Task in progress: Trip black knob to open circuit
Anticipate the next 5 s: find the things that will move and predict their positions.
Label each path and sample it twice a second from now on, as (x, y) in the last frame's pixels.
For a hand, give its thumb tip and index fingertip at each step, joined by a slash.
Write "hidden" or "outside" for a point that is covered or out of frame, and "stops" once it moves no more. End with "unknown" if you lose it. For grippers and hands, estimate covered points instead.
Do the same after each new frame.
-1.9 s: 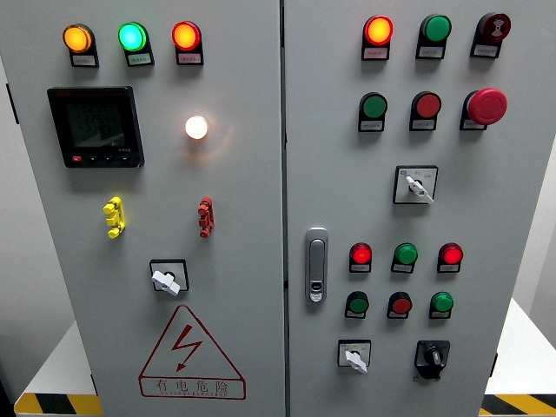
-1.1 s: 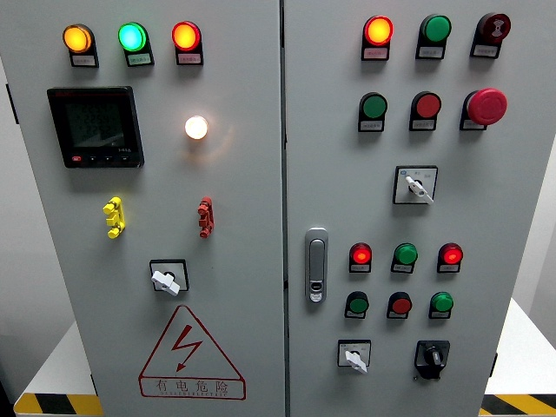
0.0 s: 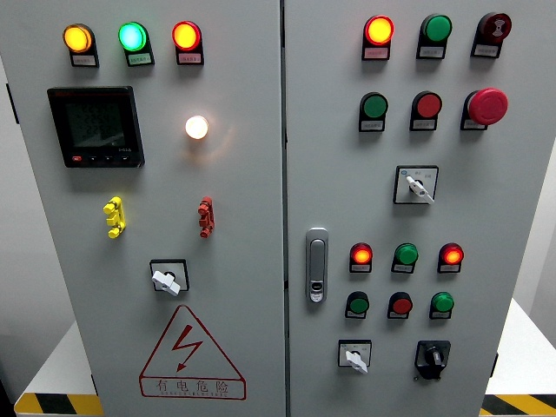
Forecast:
robot hand: outside outside outside outside outside outside outside (450, 414)/(457, 392) (450, 406)/(457, 382) (446, 399)/(453, 374) (441, 397)/(447, 372)

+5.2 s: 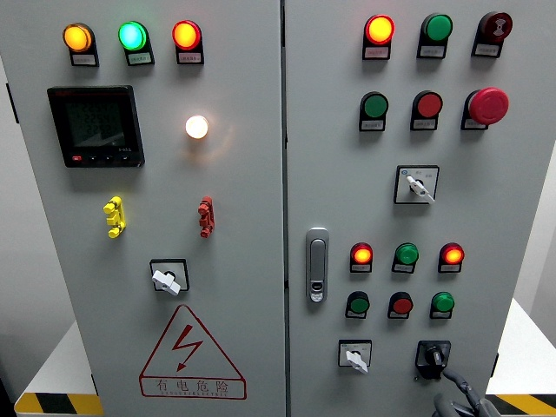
robot hand: (439, 397)/(445, 372) (434, 397)/(442, 371) (431, 397)/(441, 371) (427, 397)/(439, 372) (423, 398)/(436, 373) (420, 398)/(434, 374) stops

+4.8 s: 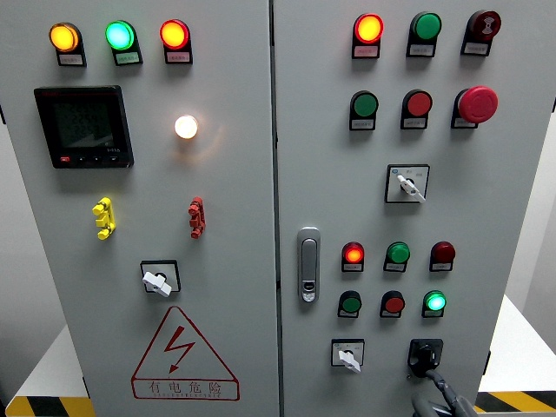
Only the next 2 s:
robot hand: (416, 397)/(428, 373) (424, 396)/(435, 373) (432, 398)/(440, 374) (437, 406)/(444, 381) (432, 409)/(448, 384)

